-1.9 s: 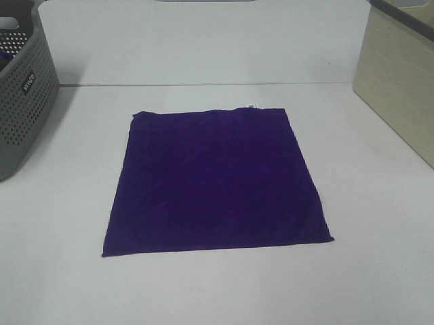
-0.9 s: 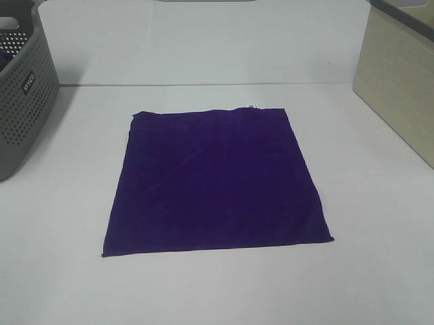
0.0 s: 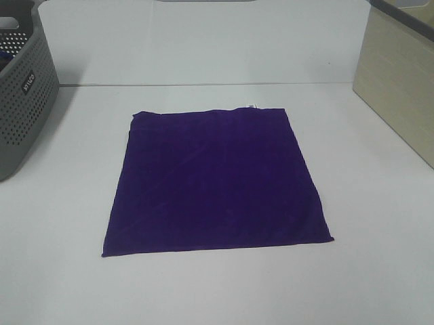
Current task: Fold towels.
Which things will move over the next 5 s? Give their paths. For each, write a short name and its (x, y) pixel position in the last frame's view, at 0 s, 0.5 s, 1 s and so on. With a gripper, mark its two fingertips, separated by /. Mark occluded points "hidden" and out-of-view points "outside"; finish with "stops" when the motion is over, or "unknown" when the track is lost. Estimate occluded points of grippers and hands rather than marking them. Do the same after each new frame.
left gripper: outside outside outside outside outside outside (87, 211)/(37, 221) (88, 198)/(48, 220) (91, 206)/(52, 227) (92, 211)/(55, 233) (92, 213)/(56, 235)
right gripper: outside outside outside outside outside (374, 127)/(430, 151) (384, 143)/(429, 175) (377, 153)/(418, 184) (352, 186)/(387, 217) (327, 189)/(360, 218) (319, 190)/(351, 219)

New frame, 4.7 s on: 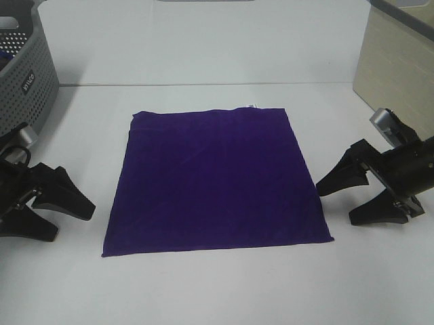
purple towel: (216, 182) (215, 182) (212, 182) (216, 180) (215, 172) (214, 164) (216, 149) (218, 132) stops
left gripper: (92, 213)/(56, 235) (96, 214)/(59, 235) (149, 217)/(112, 236) (159, 229)/(152, 233) (154, 210)/(148, 214) (147, 190)/(142, 193) (149, 156)/(144, 158) (154, 118)/(149, 120) (155, 112)/(150, 113) (167, 119)/(138, 120) (148, 121)/(108, 125)
right gripper: (319, 190)/(351, 219) (316, 190)/(349, 219) (278, 197)/(310, 221) (279, 223)/(286, 229) (281, 201)/(287, 206) (284, 175)/(289, 180) (285, 144)/(290, 148) (285, 112)/(290, 114) (287, 108)/(291, 110) (280, 115)/(303, 116) (283, 103)/(319, 104)

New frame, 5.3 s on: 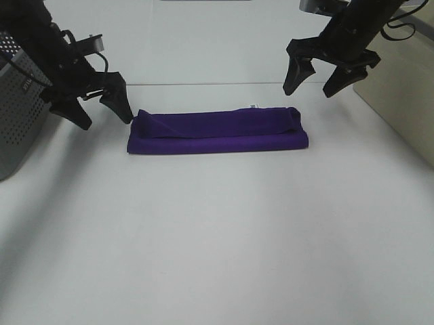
purple towel: (218, 131) (218, 131) (219, 131) (226, 131) (222, 131) (213, 134) (205, 137) stops
left gripper: (129, 120)/(87, 127) (135, 126)/(98, 141) (169, 125)/(134, 140) (180, 130)/(148, 138) (158, 139)/(153, 140) (173, 133)/(168, 134) (187, 126)/(183, 128) (223, 123)/(219, 125) (220, 99)/(202, 96) (135, 61)/(100, 55) outside
right gripper: (288, 92)/(328, 93) (289, 97)/(330, 100) (290, 99)/(330, 103) (291, 103)/(332, 107) (290, 103)/(332, 109) (290, 92)/(333, 99) (290, 81)/(333, 90) (289, 67)/(333, 78) (290, 52)/(334, 64) (313, 45)/(361, 51) outside

